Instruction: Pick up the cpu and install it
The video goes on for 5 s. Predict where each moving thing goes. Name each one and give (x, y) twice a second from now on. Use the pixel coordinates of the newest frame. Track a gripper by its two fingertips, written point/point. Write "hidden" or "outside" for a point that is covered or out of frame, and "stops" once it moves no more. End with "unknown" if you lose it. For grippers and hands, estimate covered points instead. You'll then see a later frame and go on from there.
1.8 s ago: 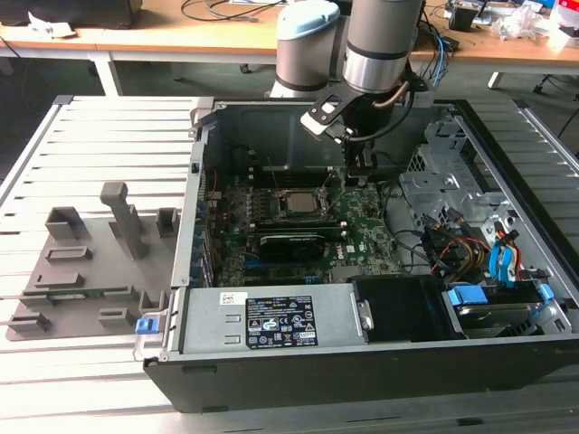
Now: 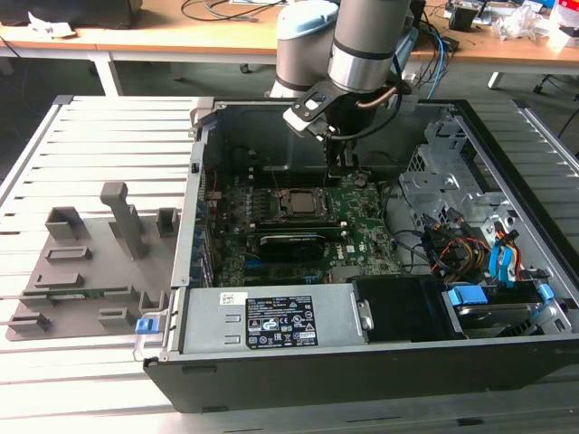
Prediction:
metal CPU socket load plate: (326, 188) (322, 188) (318, 187) (314, 187) (308, 190) (304, 195) (302, 201) stops
gripper: (329, 188)/(329, 188) (325, 188)/(324, 188) (317, 188)/(317, 188) (311, 189)/(311, 188) (300, 190)/(300, 190) (294, 197)/(294, 197) (290, 206)/(290, 205) (295, 204)/(295, 204) (303, 204)/(303, 204) stops

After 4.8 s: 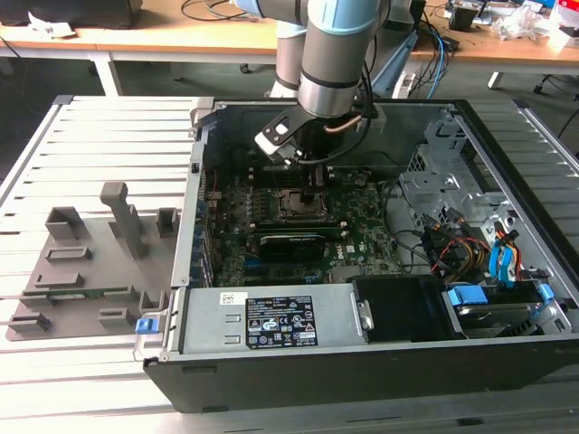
gripper: (305, 203)/(305, 202) (306, 198)/(306, 197) (307, 195)/(307, 195) (308, 189)/(308, 189) stops

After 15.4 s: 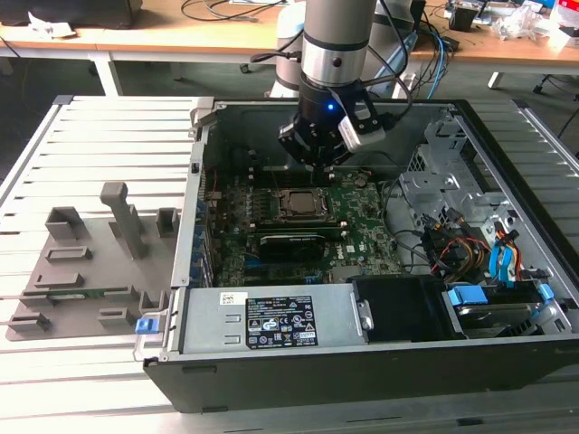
gripper: (315, 185)/(315, 185) (315, 185)/(315, 185) (315, 185)/(315, 185) (313, 185)/(313, 185) (306, 186)/(306, 186) (300, 186)/(300, 186) (298, 186)/(297, 186) (295, 186)/(295, 186) (290, 186)/(290, 186) (283, 186)/(283, 186) (279, 186)/(279, 186)

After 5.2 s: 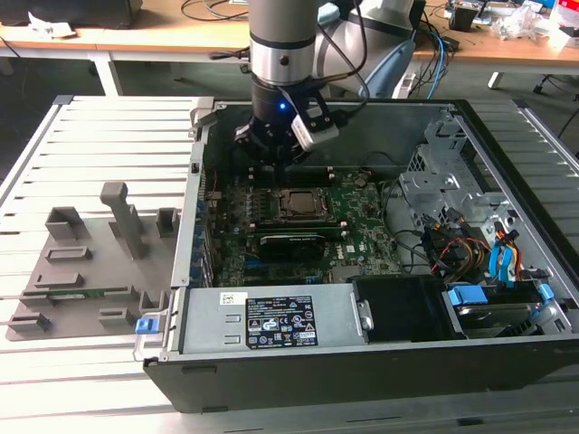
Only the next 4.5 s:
thin metal socket lever: (273, 175) (273, 175) (273, 175) (273, 175) (274, 175) (276, 175) (277, 175) (283, 176) (292, 179) (297, 181)
gripper: (278, 186)/(278, 186) (275, 185)/(275, 185) (270, 182)/(270, 182) (262, 176)/(261, 176) (261, 171)/(261, 171) (267, 171)/(266, 171) (270, 171)/(269, 171) (274, 171)/(274, 171) (279, 170)/(279, 170) (284, 170)/(283, 170)

